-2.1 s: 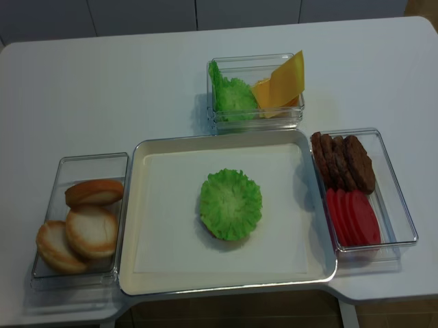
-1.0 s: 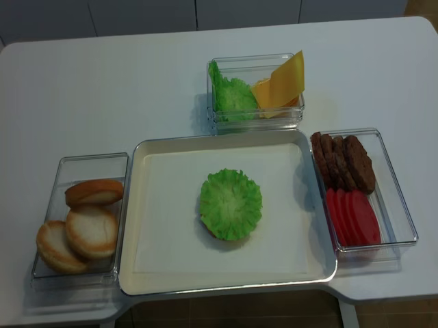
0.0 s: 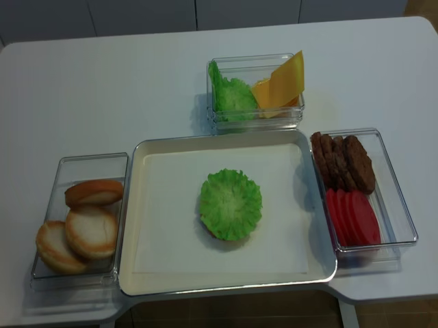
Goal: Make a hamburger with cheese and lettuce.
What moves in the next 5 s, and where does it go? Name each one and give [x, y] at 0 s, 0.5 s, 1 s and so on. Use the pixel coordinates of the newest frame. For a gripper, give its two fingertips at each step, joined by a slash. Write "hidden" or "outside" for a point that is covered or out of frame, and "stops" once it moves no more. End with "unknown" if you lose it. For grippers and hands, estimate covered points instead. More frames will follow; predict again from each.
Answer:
black robot gripper: outside outside outside [357, 179]/[391, 175] [329, 211]/[363, 203] [326, 219]/[358, 210] [325, 218]/[353, 210] [324, 216]/[348, 207] [324, 216]/[347, 207] [327, 215]/[343, 209] [332, 213]/[338, 210]

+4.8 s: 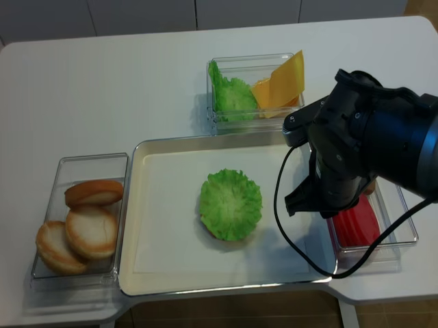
red tomato slice: [337, 218] [338, 218] [338, 215] [345, 203] [317, 179] [283, 165] [257, 182] [253, 184] [249, 187] [239, 196] [229, 204]
black robot gripper: [331, 213]/[338, 210] [332, 211]/[338, 209] [337, 203]/[343, 201] [343, 190]/[350, 188] [319, 164]/[326, 163] [281, 151]/[287, 150] [252, 172]/[258, 171] [247, 175]/[253, 173] [242, 177]/[248, 175] [233, 180]/[239, 178] [225, 183]/[232, 180]

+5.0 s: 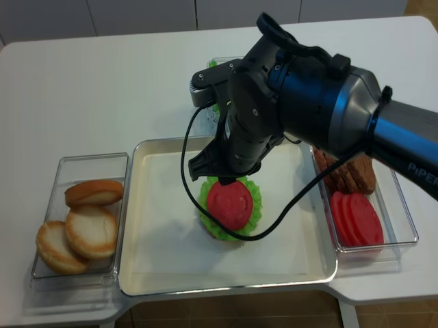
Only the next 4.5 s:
black robot gripper: [225, 183]/[231, 180] [234, 176]/[254, 167] [298, 129]/[323, 121] [400, 125]/[419, 118] outside outside outside outside outside outside

